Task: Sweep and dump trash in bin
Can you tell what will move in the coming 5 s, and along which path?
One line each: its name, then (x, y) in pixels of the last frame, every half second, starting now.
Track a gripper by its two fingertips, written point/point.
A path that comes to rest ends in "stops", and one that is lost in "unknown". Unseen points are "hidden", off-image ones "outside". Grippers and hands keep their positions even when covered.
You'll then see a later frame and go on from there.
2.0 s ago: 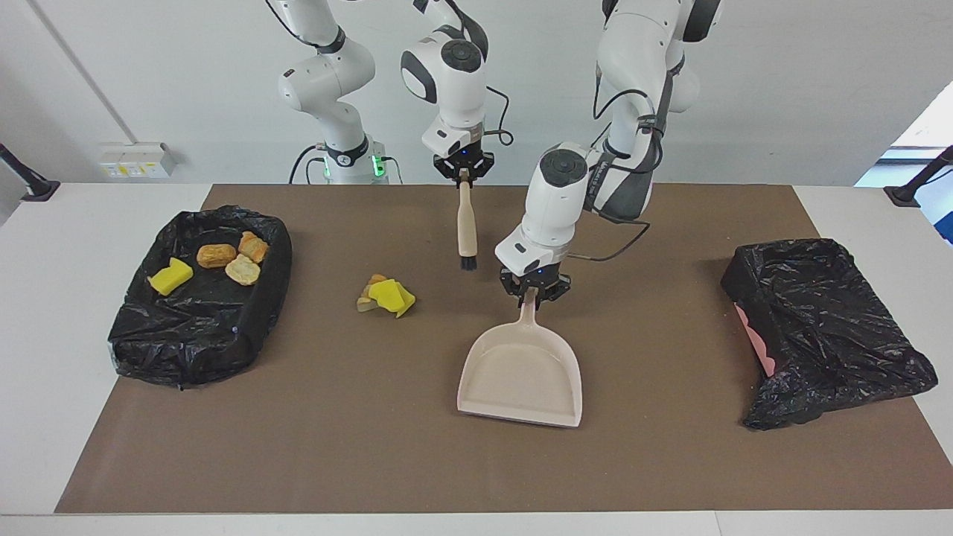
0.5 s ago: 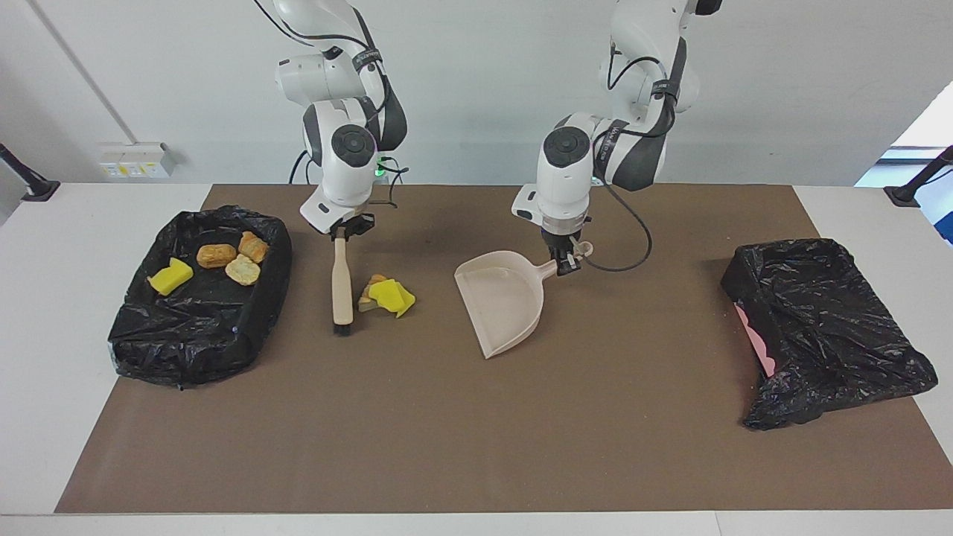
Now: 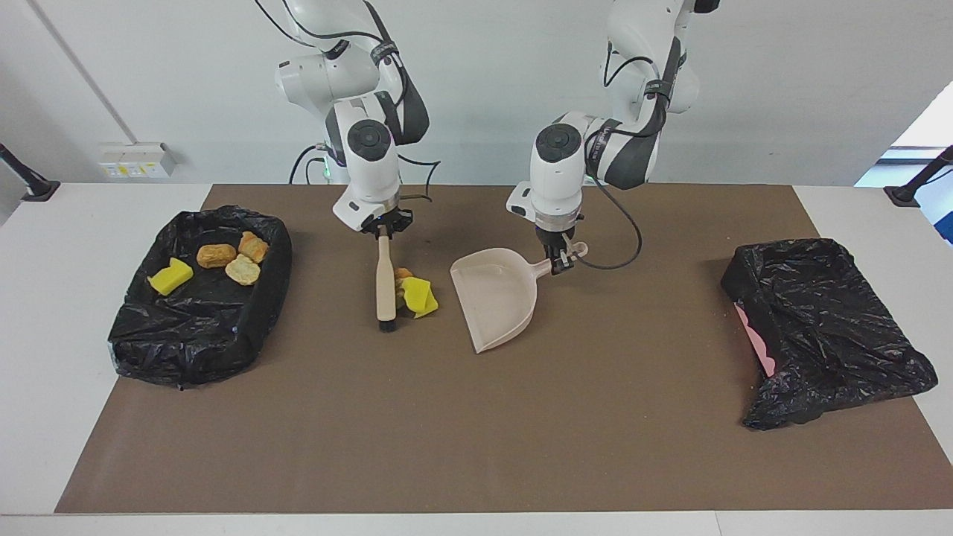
beige hand brush with black bristles: (384, 278) (436, 276) (464, 263) (447, 230) (463, 210) stops
beige plastic dustpan: (499, 295) (499, 294) (506, 295) (540, 299) (619, 299) (731, 296) (826, 286) (874, 271) (892, 259) (900, 248) (876, 240)
yellow and green sponge: (421, 301) (468, 305) (508, 310) (538, 315) (622, 313) (745, 308) (848, 296) (887, 280) (869, 278) (825, 304) (829, 314)
yellow sponge scrap: (415, 290) (466, 294) (508, 299) (538, 304) (622, 301) (741, 296) (838, 285) (877, 270) (869, 266) (841, 278) hidden
croissant-like bread piece: (402, 286) (456, 285) (502, 286) (531, 290) (607, 287) (712, 284) (800, 277) (837, 264) (831, 261) (808, 275) (809, 277)
robot's left gripper: (551, 263)/(556, 273) (551, 265)/(556, 275) (558, 268)/(562, 278) (592, 278)/(597, 289) (684, 267)/(691, 278) (788, 254)/(801, 263) (868, 228)/(885, 235) (926, 209)/(944, 216) outside outside outside
robot's right gripper: (379, 237)/(390, 237) (443, 238)/(453, 237) (463, 221)/(474, 219) (438, 186)/(449, 185) (457, 171)/(467, 170) (459, 177)/(468, 177) (461, 179)/(470, 179) (450, 190)/(485, 189) (406, 222)/(445, 226) (319, 238)/(360, 245) (266, 206)/(312, 214)

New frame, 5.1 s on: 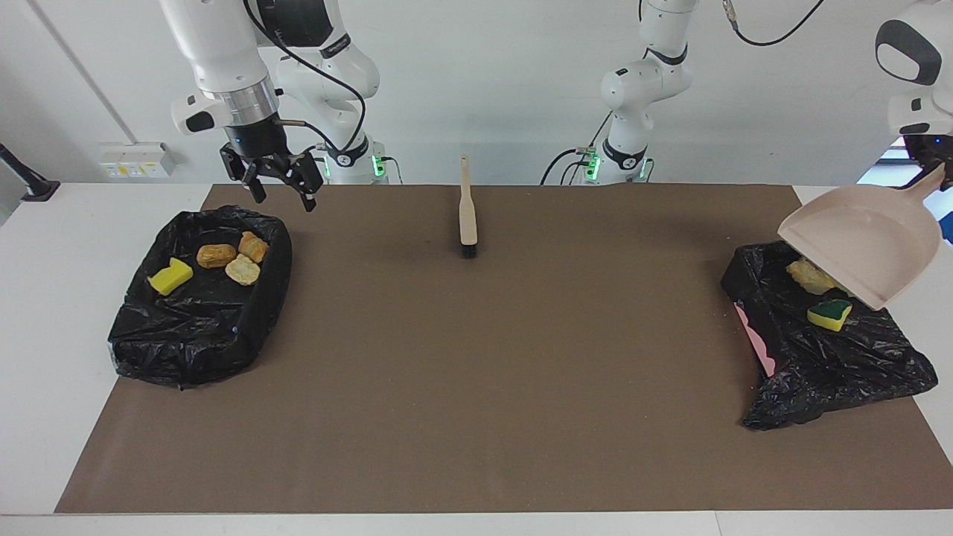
beige plastic dustpan: (865, 240) (748, 287) (648, 325) (572, 358) (522, 372) (502, 384) (489, 389) stops
robot's left gripper: (933, 175)/(950, 184) (785, 220)/(801, 227) (644, 258)/(660, 261) (553, 294)/(567, 294) (504, 306)/(519, 306) (478, 324)/(492, 322) (467, 325)/(481, 323) (463, 326)/(490, 323) (493, 319)/(536, 315) (602, 282)/(652, 281) (674, 240)/(728, 242)
robot's right gripper: (264, 201)/(310, 209) (222, 148)/(272, 156) (193, 150)/(246, 155) (199, 160)/(255, 162) (192, 159)/(248, 161) (195, 158)/(251, 161) (194, 156)/(251, 158) (201, 152)/(256, 153) stops

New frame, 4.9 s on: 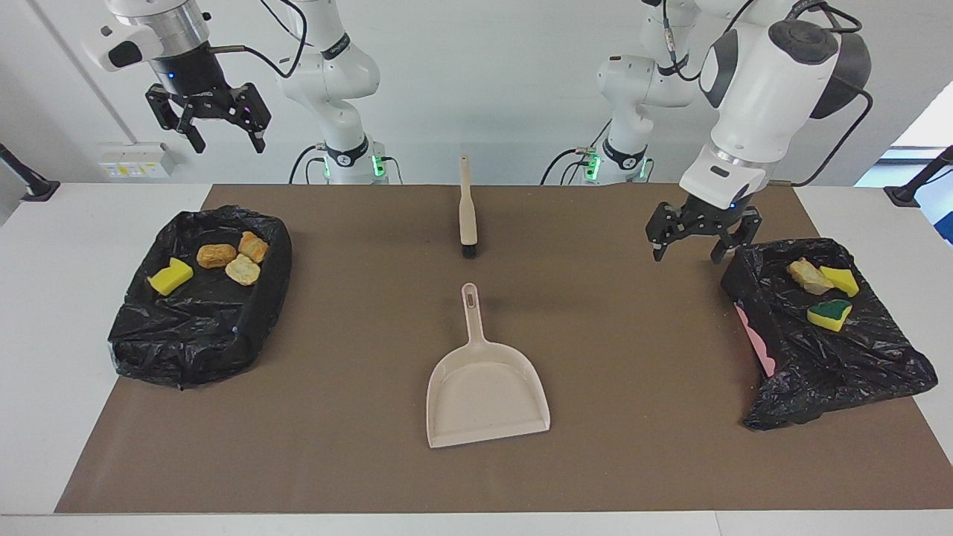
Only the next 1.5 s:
robot's left gripper: (661, 256)/(714, 258) (710, 191)/(767, 195) (741, 141)/(799, 147) (737, 142)/(794, 148)

